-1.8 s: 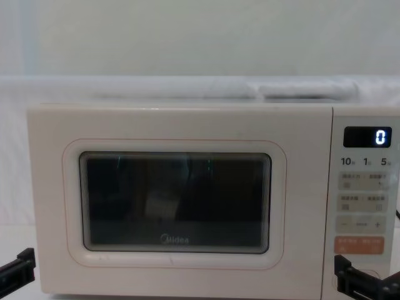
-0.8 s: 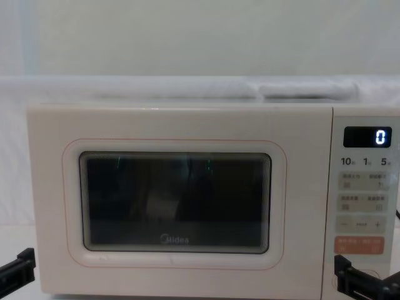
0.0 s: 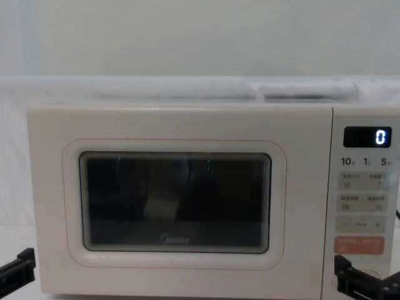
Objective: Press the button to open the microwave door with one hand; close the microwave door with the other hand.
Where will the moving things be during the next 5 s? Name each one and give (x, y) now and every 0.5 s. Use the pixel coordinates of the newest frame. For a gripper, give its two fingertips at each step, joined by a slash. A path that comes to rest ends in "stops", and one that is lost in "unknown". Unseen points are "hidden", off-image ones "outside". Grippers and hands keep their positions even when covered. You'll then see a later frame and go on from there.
right gripper: (339, 260)/(399, 253) (339, 260)/(399, 253) (339, 260)/(399, 253) (348, 257)/(396, 248) (365, 256)/(384, 252) (372, 256)/(381, 253) (373, 255)/(381, 253) (376, 262)/(383, 260) (373, 279)/(381, 278) (363, 289)/(370, 288) (356, 288)/(363, 287)

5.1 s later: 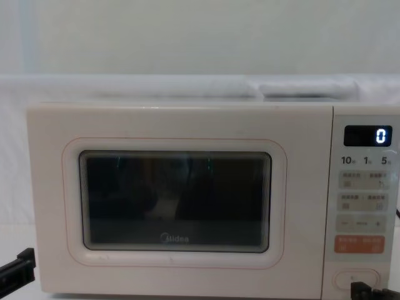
microwave door: (180, 202) (180, 202) (180, 202) (181, 202) (182, 204) (156, 207) (89, 211) (22, 216) stops
right gripper: (354, 288)/(361, 287) (354, 283)/(361, 281) (354, 279)/(361, 278) (354, 276)/(361, 276) (354, 276)/(361, 275) (355, 278)/(362, 277) (358, 281)/(365, 280) (360, 285)/(367, 284) (380, 281)/(387, 280) (382, 282)/(392, 281) (384, 284)/(398, 281)

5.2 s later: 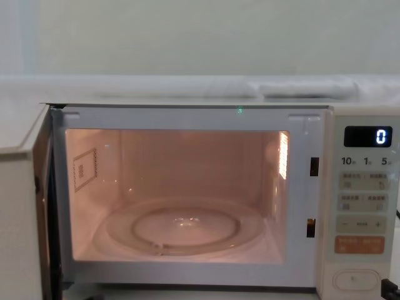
right gripper: (385, 285)/(399, 281) (382, 286)/(399, 281) (378, 286)/(399, 281) (375, 287)/(399, 281) stops

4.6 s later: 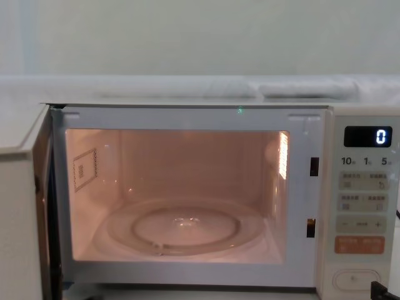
microwave door: (22, 216) (22, 216) (22, 216) (22, 216) (22, 216) (22, 216) (22, 216) (30, 217) (51, 219) (94, 219) (152, 218)
left gripper: outside outside outside outside outside outside outside outside (17, 137)/(11, 133) (50, 138)/(44, 134) (105, 140)/(98, 136)

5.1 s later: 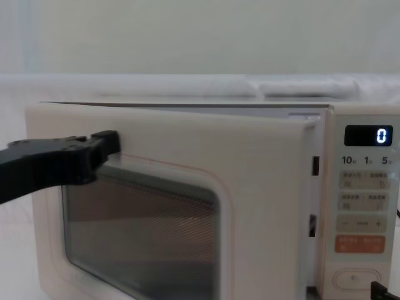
microwave door: (164, 217) (175, 213) (182, 209) (182, 207) (182, 205) (181, 204) stops
left gripper: (116, 140)/(109, 136) (144, 137)/(137, 134) (163, 136)/(156, 133) (170, 138)/(162, 135) (176, 140)/(169, 137) (177, 140)/(169, 136) (176, 138)/(169, 135) (176, 137)/(168, 134) (172, 132)/(164, 129) (147, 131)/(139, 127) (114, 139)/(88, 135)

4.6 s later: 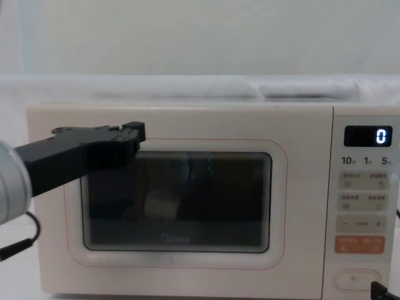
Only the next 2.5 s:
left gripper: (142, 131)/(134, 127) (107, 141)/(77, 137) (82, 185)/(31, 180) (59, 233)/(2, 228) (49, 262)/(0, 258) (51, 257)/(0, 254)

